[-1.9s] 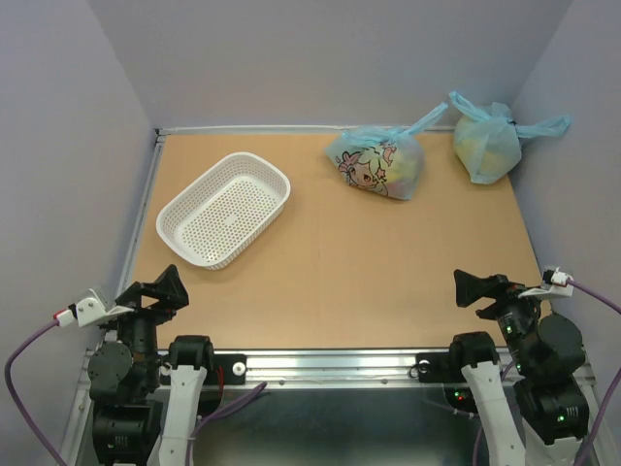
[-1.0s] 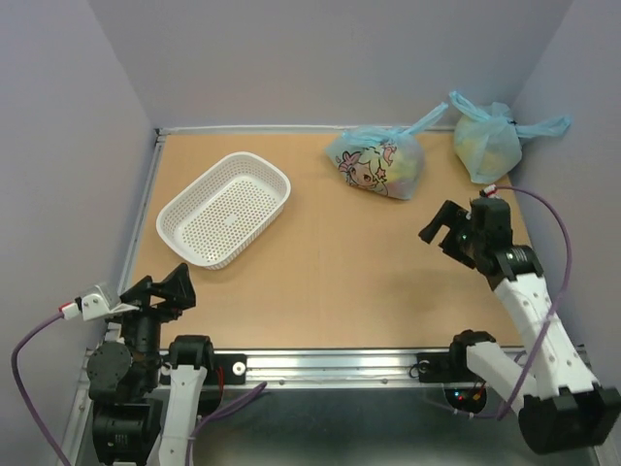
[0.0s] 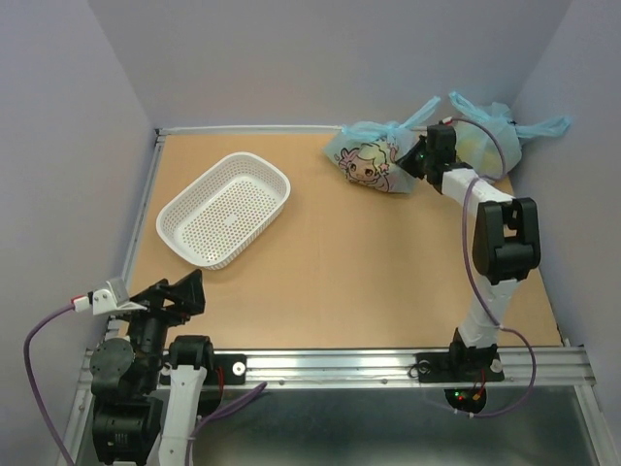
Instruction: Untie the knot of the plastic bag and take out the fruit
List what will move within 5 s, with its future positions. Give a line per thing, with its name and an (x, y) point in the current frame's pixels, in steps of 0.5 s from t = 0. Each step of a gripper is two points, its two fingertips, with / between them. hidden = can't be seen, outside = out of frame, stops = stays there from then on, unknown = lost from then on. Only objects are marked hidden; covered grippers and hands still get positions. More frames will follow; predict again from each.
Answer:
blue plastic bag with cartoon print: (374, 156) (367, 209) (363, 233) (360, 248) (360, 248) (362, 247) (367, 249) (366, 247) (361, 244) (361, 244) (357, 237)
robot's left gripper: (167, 276)/(198, 266) (193, 252)/(221, 243) (234, 229)/(258, 221) (305, 199)/(334, 206) (308, 199)/(337, 211) (331, 208)/(355, 227) (358, 223)/(367, 232) (341, 214)/(341, 214) (303, 194)/(303, 194) (329, 205)/(329, 205) (317, 202)/(317, 202)
robot's right gripper: (397, 163)/(397, 163) (364, 217)/(364, 217) (384, 265)/(394, 265) (381, 232)/(406, 231) (379, 232)/(390, 231) (386, 229)/(386, 229) (386, 234)/(386, 234) (404, 232)/(404, 232) (419, 228)/(419, 228) (382, 219)/(408, 210) (415, 214)/(415, 214)

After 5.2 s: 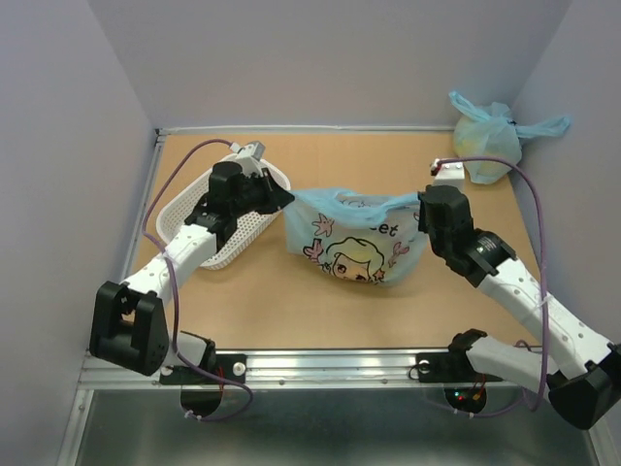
blue plastic bag with cartoon print: (355, 234) (360, 216) (364, 225) (364, 226) (366, 229) (359, 232) (358, 236) (358, 240) (356, 245) (361, 235) (375, 217)
robot's left gripper: (293, 196)/(293, 196) (310, 176)/(327, 174) (332, 208)/(357, 207) (329, 197)/(356, 194) (332, 202)/(335, 202) (287, 197)/(287, 197) (304, 213)/(304, 213) (304, 213)/(304, 213) (300, 216)/(300, 216) (300, 193)/(300, 193) (290, 161)/(319, 161)
robot's right gripper: (430, 205)/(430, 205) (408, 197)/(408, 197) (411, 207)/(411, 207) (409, 209)/(409, 209) (414, 210)/(414, 210) (445, 208)/(446, 208) (400, 170)/(434, 163) (348, 206)/(371, 190) (338, 234)/(354, 220) (372, 197)/(372, 197) (394, 201)/(394, 201)

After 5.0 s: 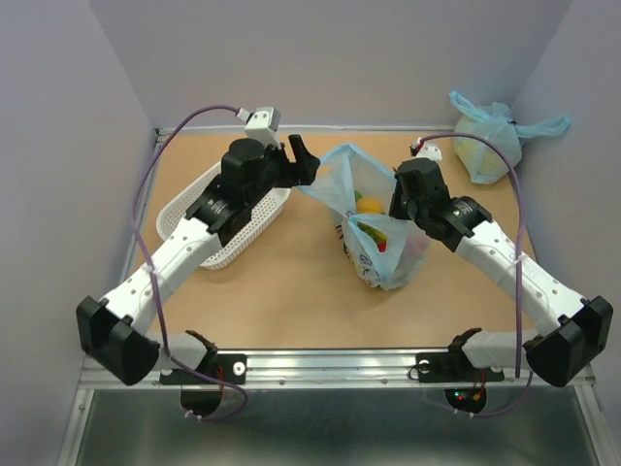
blue plastic bag with cartoon print: (375, 217) (376, 219) (375, 219) (368, 228) (364, 232) (363, 228) (360, 231) (357, 231) (351, 231) (349, 233) (348, 245)
yellow banana bunch: hidden hidden hidden (350, 247) (338, 245) (334, 246) (333, 246) (339, 248) (343, 251) (336, 257) (339, 265)
round red fruit: (382, 249) (380, 250) (378, 250) (378, 249) hidden (361, 246) (360, 247) (364, 248) stops
green grape bunch: (369, 232) (369, 239) (366, 238) (359, 234) (348, 232) (346, 234) (345, 235) (347, 235) (349, 237) (343, 241) (343, 241)
robot's left gripper: (290, 161)/(319, 161) (318, 206)/(348, 203) (340, 207)/(369, 205) (310, 250)/(311, 249) (281, 240)/(289, 238) (293, 221)/(318, 221) (309, 214)/(326, 219) (335, 226)/(349, 229) (317, 191)/(332, 187) (322, 201)/(344, 207) (303, 263)/(325, 271)
robot's right gripper: (394, 201)/(394, 201) (386, 209)/(386, 209) (383, 208)/(383, 208) (408, 207)/(408, 207) (422, 210)/(432, 214) (400, 180)/(426, 178) (344, 224)/(368, 214) (366, 256)/(390, 251) (376, 286)/(400, 289) (368, 252)/(393, 252) (375, 272)/(399, 272)

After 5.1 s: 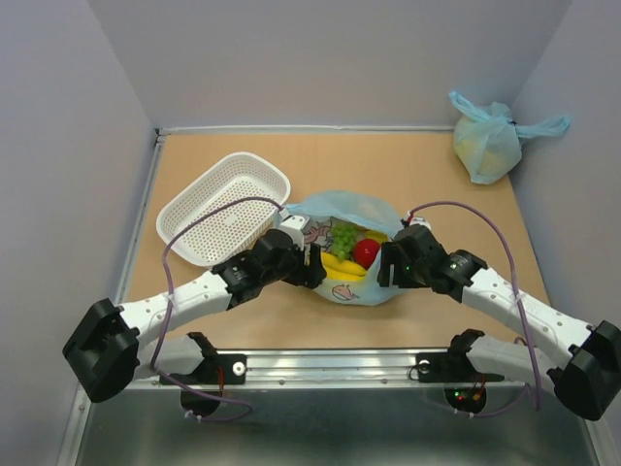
yellow banana bunch: (340, 267) (336, 267) (338, 267) (339, 267) (341, 262) (339, 240) (330, 215) (305, 161) (250, 163) (222, 187) (222, 192)
robot's left gripper: (303, 265)/(325, 273) (307, 241)/(332, 244) (295, 263)/(320, 262) (307, 268)/(329, 268) (325, 261)/(332, 261) (316, 235)/(326, 238) (289, 202)/(300, 201) (288, 158)/(297, 156) (208, 173)/(216, 167) (191, 199)/(211, 179) (290, 193)/(317, 197)
robot's right gripper: (378, 277)/(402, 278) (378, 275)/(402, 275) (376, 275)/(400, 276) (375, 278)/(399, 279) (375, 278)/(399, 279) (371, 263)/(393, 267) (399, 272)/(399, 272) (399, 277)/(399, 277) (401, 275)/(401, 275) (401, 276)/(401, 276) (398, 283)/(398, 283)

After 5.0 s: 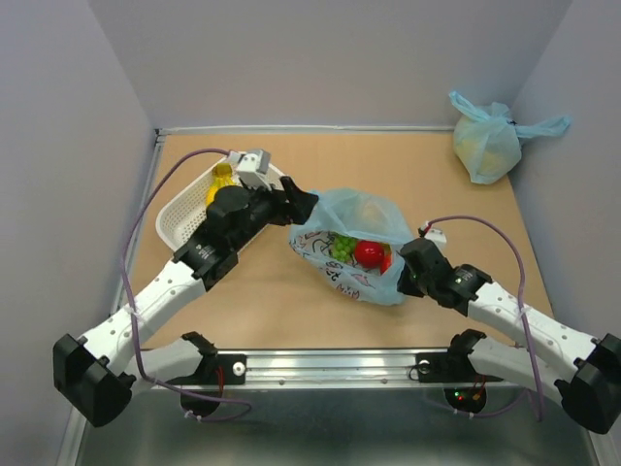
round red fruit: (369, 253) (371, 257) (371, 257) (373, 253) (367, 247) (351, 211) (255, 171) (255, 184) (264, 191) (254, 192) (254, 192)
robot's left gripper: (291, 193)/(318, 197) (355, 251)/(378, 262) (352, 253)/(381, 260) (361, 247)/(386, 252) (356, 246)/(381, 254) (335, 205)/(357, 217) (233, 175)/(256, 166) (230, 179)/(254, 168) (223, 175)/(253, 166) (332, 239)/(360, 251) (341, 254)/(368, 263)

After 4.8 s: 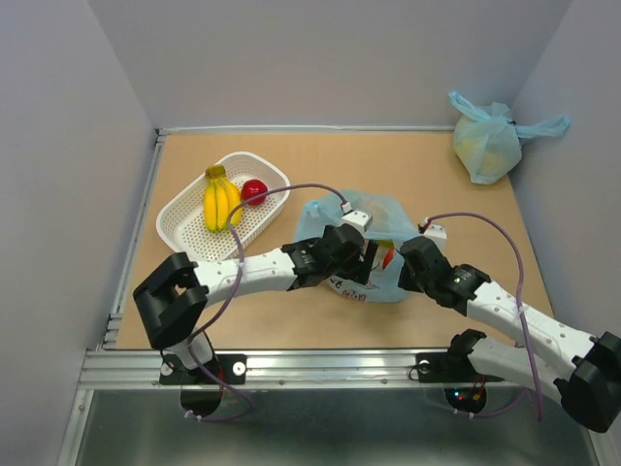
blue plastic bag with cartoon print: (356, 248) (356, 246) (356, 243) (357, 240) (356, 239) (355, 239) (356, 238) (363, 237) (365, 250) (361, 249) (369, 252)
green grape bunch: hidden (344, 249) (347, 246) (332, 217) (282, 178) (215, 194) (192, 228) stops
robot's left gripper: (342, 258)/(369, 269) (332, 235)/(359, 241) (348, 239)/(348, 239) (357, 246)/(357, 246) (319, 178)/(320, 178) (199, 196)/(200, 195) (177, 216)/(201, 200) (291, 209)/(315, 213) (364, 233)/(384, 247) (368, 242)/(387, 258) (371, 257)/(388, 272)
robot's right gripper: (401, 276)/(401, 276) (398, 275)/(398, 275) (397, 275)/(397, 275) (401, 273)/(401, 273) (399, 271)/(399, 271) (398, 269)/(398, 269) (398, 270)/(398, 270) (404, 266)/(404, 266) (397, 281)/(415, 291) (397, 260)/(423, 272) (425, 274)/(425, 274)

